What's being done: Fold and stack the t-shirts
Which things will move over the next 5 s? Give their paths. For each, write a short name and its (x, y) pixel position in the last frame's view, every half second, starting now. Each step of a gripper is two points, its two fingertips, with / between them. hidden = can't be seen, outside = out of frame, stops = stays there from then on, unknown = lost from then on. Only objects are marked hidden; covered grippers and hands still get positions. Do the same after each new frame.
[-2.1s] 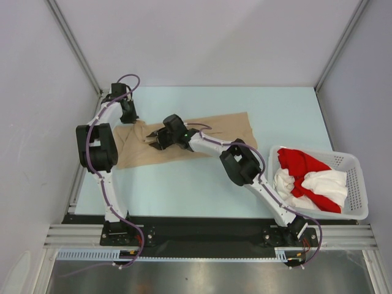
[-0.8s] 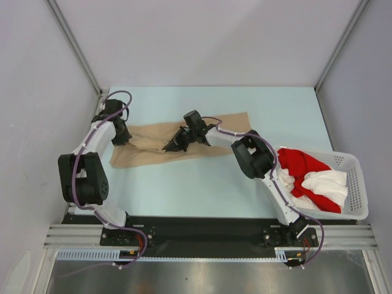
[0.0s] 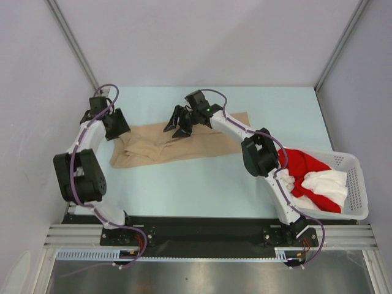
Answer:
robot's left gripper: (119, 136)/(130, 131) (127, 140)/(133, 137) (130, 138)/(135, 136) (133, 137)/(133, 137) (131, 134)/(131, 134) (127, 134)/(127, 134) (119, 137)/(127, 132) (130, 134)/(131, 134) (125, 148)/(135, 142) (119, 162)/(128, 150) (120, 175)/(124, 161)
robot's right gripper: (164, 132)/(172, 137) (163, 142)/(167, 145) (163, 145)/(166, 147) (162, 144)/(166, 147) (163, 147)/(167, 150) (168, 149)/(168, 149) (168, 144)/(172, 147) (186, 135)/(193, 137) (215, 126)/(227, 129) (225, 119)/(242, 118) (235, 106)/(251, 107)

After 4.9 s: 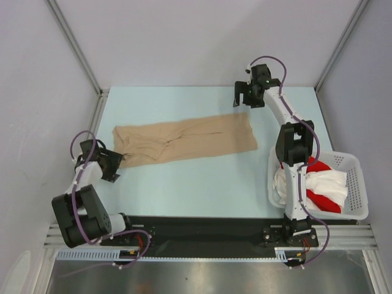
tan t-shirt: (184, 140) (184, 140) (184, 140) (181, 137) (180, 135) (179, 134) (180, 149) (182, 157) stops
robot's left gripper: (119, 174)/(124, 160) (120, 170)/(123, 159) (120, 162)/(120, 162) (113, 148)/(113, 148) (114, 132)/(114, 132) (116, 126)/(116, 126) (129, 119)/(131, 117) (117, 128)/(130, 117) (127, 127)/(135, 119) (130, 131)/(138, 122) (130, 129)/(137, 121)
robot's right gripper: (235, 106)/(251, 107) (238, 111)/(252, 113) (239, 114)/(250, 116) (240, 114)/(248, 116) (236, 123)/(243, 125) (241, 135)/(241, 135) (233, 185)/(233, 185) (225, 173)/(239, 176) (196, 121)/(208, 120) (182, 117)/(188, 116) (177, 119)/(178, 120)

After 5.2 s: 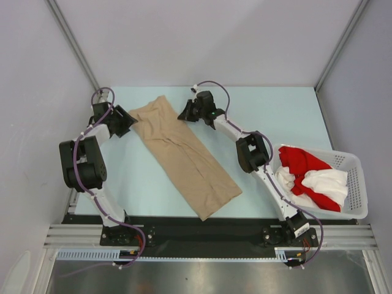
tan t-shirt: (183, 157) (199, 154) (209, 151) (209, 151) (209, 151) (209, 151) (209, 151) (208, 153) (207, 156) (206, 152) (206, 138)
robot's left gripper: (130, 129)/(137, 121) (136, 135)/(144, 126) (163, 153)/(172, 147) (175, 187)/(184, 183) (182, 201)/(189, 197) (183, 203)/(188, 200) (186, 209)/(190, 207) (186, 211)/(186, 211) (183, 216)/(183, 216) (180, 206)/(180, 206) (183, 152)/(183, 152)
robot's right gripper: (180, 118)/(180, 118) (212, 113)/(212, 113) (225, 113)/(237, 116) (226, 160)/(238, 161) (237, 199)/(246, 200) (236, 203)/(244, 205) (232, 202)/(240, 204) (235, 207)/(235, 207) (235, 211)/(235, 211) (233, 198)/(233, 198) (229, 151)/(229, 151)

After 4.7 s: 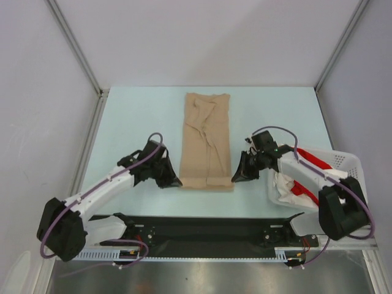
tan t-shirt: (206, 143) (206, 134) (206, 132) (206, 133) (206, 133) (206, 133) (206, 133) (206, 137) (207, 163) stops
robot's left gripper: (181, 184)/(181, 184) (185, 140)/(185, 140) (186, 136)/(186, 136) (180, 135)/(185, 133) (189, 148)/(198, 145) (178, 170)/(185, 168) (179, 170)/(186, 166) (182, 171)/(182, 171) (175, 207)/(183, 203) (175, 153)/(183, 151) (182, 146)/(189, 144)
robot's right gripper: (233, 180)/(233, 180) (227, 141)/(227, 141) (226, 135)/(226, 136) (224, 140)/(233, 141) (214, 143)/(224, 145) (225, 163)/(235, 166) (225, 164)/(232, 168) (228, 170)/(228, 170) (232, 204)/(235, 205) (223, 144)/(232, 146) (198, 123)/(206, 124)

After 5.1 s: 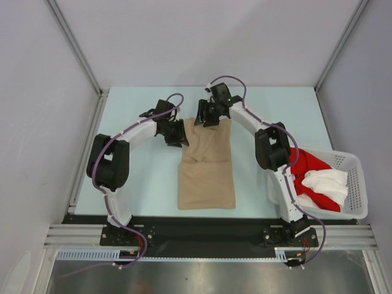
robot's left gripper: (182, 146)/(188, 145) (185, 148)/(189, 147) (189, 151)/(189, 151) (186, 154)/(186, 154) (185, 154)/(185, 154) (179, 144)/(185, 143) (175, 151)/(186, 149) (184, 166)/(186, 166) (187, 161)/(187, 161) (180, 161)/(185, 160) (169, 186)/(180, 183)
robot's right gripper: (195, 125)/(204, 126) (193, 127)/(199, 127) (195, 127)/(196, 127) (196, 125)/(196, 125) (194, 123)/(196, 123) (204, 118)/(210, 119) (221, 153)/(233, 154) (230, 167)/(232, 167) (227, 159)/(227, 159) (238, 156)/(238, 156) (232, 182)/(244, 183)

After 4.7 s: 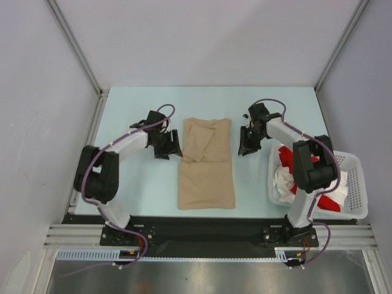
tan t-shirt: (207, 165) (207, 165) (207, 165) (207, 165) (207, 165) (207, 165) (207, 165) (207, 160) (207, 149) (205, 142) (205, 140)
robot's left gripper: (170, 158)/(182, 155) (170, 203)/(182, 199) (178, 206)/(186, 200) (177, 210)/(185, 204) (179, 211)/(185, 206) (179, 211)/(184, 207) (180, 210)/(183, 206) (177, 203)/(177, 203) (181, 161)/(181, 161) (184, 132)/(184, 132) (188, 119)/(188, 119)
robot's right gripper: (239, 154)/(242, 155) (232, 197)/(245, 199) (231, 203)/(237, 206) (230, 203)/(237, 206) (228, 206)/(234, 209) (228, 205)/(234, 209) (229, 204)/(235, 207) (232, 203)/(232, 203) (231, 165)/(231, 165) (228, 137)/(228, 137) (227, 129)/(227, 129)

